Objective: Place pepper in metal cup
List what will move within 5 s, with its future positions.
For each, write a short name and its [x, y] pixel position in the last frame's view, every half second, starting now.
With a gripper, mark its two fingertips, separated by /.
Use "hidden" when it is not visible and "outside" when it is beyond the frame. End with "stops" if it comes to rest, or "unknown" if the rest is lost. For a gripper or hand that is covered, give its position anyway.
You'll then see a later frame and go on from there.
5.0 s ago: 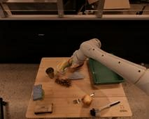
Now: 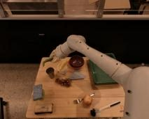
green pepper: [47, 61] [47, 61] [47, 61] [47, 62] [46, 62] [46, 63] [46, 63] [46, 63] [46, 64] stops
robot's right gripper: [51, 58]/[50, 57] [48, 58]/[48, 57] [47, 58]/[47, 57] [45, 59]/[45, 58] [45, 58]/[45, 57] [45, 58]/[45, 57] [46, 59]/[46, 58] [46, 60]/[46, 59] [47, 61]/[46, 60] [47, 62]/[46, 61] [47, 62]/[47, 61]

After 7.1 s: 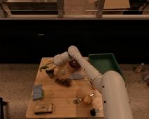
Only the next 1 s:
green pepper: [44, 68] [45, 69] [48, 72]
robot's right gripper: [45, 67]/[44, 65] [46, 71]/[43, 60] [47, 72]/[44, 59]

